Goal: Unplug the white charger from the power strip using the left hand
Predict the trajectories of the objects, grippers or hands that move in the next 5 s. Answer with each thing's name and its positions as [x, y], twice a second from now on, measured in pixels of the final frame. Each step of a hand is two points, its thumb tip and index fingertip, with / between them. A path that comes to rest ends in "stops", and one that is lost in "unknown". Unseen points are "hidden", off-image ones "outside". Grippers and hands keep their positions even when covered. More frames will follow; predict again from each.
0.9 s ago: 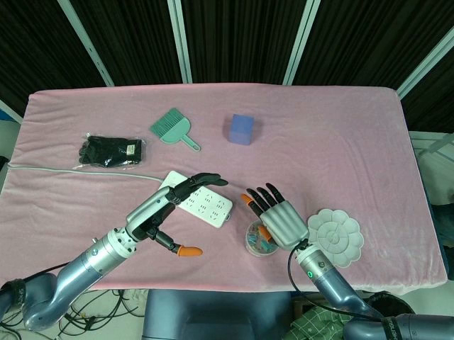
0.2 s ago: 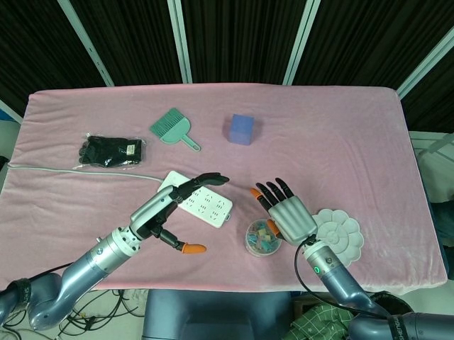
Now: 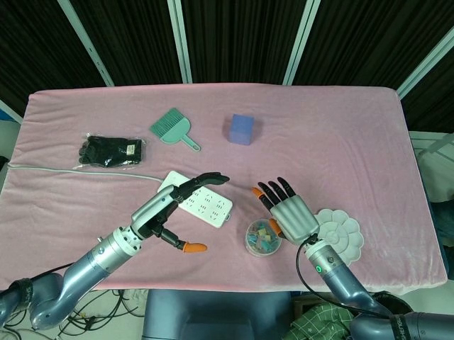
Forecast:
left robot hand: [207, 248]/[229, 179] [205, 248]/[223, 186] [170, 227]/[195, 181] [118, 224]/[138, 183] [124, 222]/[142, 184] [144, 219]/[163, 184] [158, 214]/[178, 181] [170, 210]/[189, 180] [173, 210]/[189, 187] [175, 206]/[188, 188] [174, 206]/[187, 188]
right robot hand: [270, 220]/[253, 188] [272, 218]/[253, 187] [262, 217]/[244, 188] [238, 225]/[217, 193] [226, 233]/[201, 199] [220, 232]/[197, 202] [219, 232]/[196, 204] [220, 232]/[197, 205] [223, 232]/[201, 203] [227, 231]/[206, 201] [223, 233]/[201, 206]

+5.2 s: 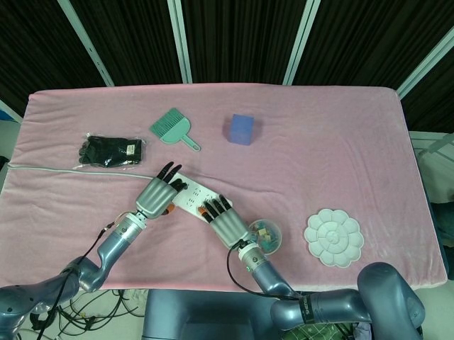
white charger: hidden hidden hidden hidden hidden [173, 197] [173, 193] [174, 188] [151, 196] [126, 211] [109, 217]
left robot hand: [174, 205]/[187, 188] [175, 205]/[187, 188] [176, 205]/[188, 191] [176, 206]/[188, 191] [175, 208]/[186, 193] [174, 207]/[185, 191] [175, 203]/[186, 187] [175, 198]/[186, 180] [152, 207]/[162, 189] [125, 226]/[135, 198] [114, 233]/[123, 194]
right robot hand: [221, 234]/[199, 208] [221, 235]/[199, 210] [223, 235]/[200, 210] [223, 235]/[200, 210] [223, 236]/[199, 211] [222, 236]/[199, 210] [224, 235]/[201, 210] [225, 234]/[204, 209] [238, 220]/[219, 187] [287, 196]/[276, 160] [350, 202]/[349, 164]

